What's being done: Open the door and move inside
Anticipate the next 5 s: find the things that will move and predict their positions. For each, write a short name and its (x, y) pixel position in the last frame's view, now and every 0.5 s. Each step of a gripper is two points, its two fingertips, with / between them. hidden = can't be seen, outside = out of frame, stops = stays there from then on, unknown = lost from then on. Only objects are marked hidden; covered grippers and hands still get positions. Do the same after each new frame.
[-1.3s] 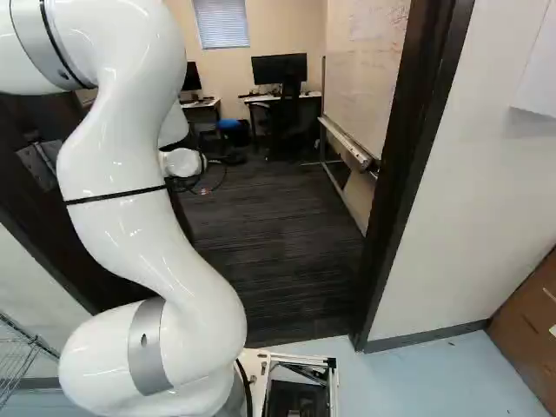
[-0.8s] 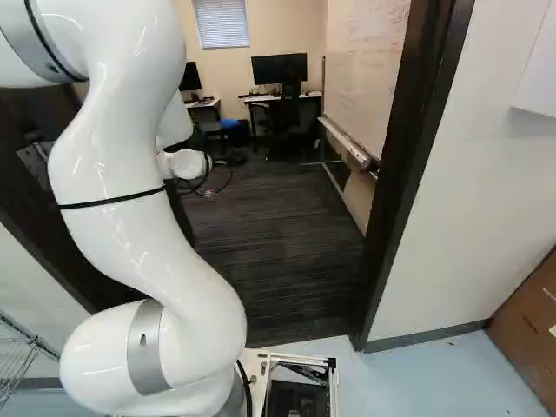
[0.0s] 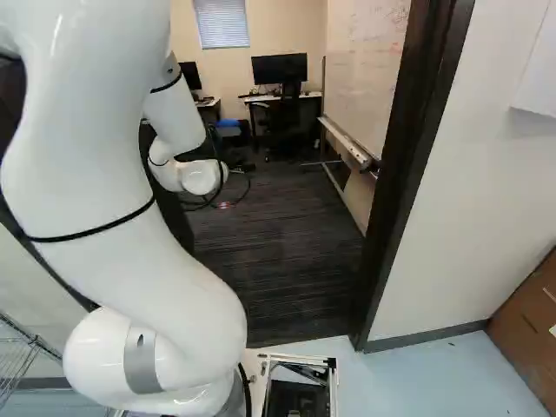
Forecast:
black robot gripper: (253, 165)/(196, 141) (265, 176)/(201, 149) (274, 187)/(203, 159) (278, 196)/(204, 166) stops

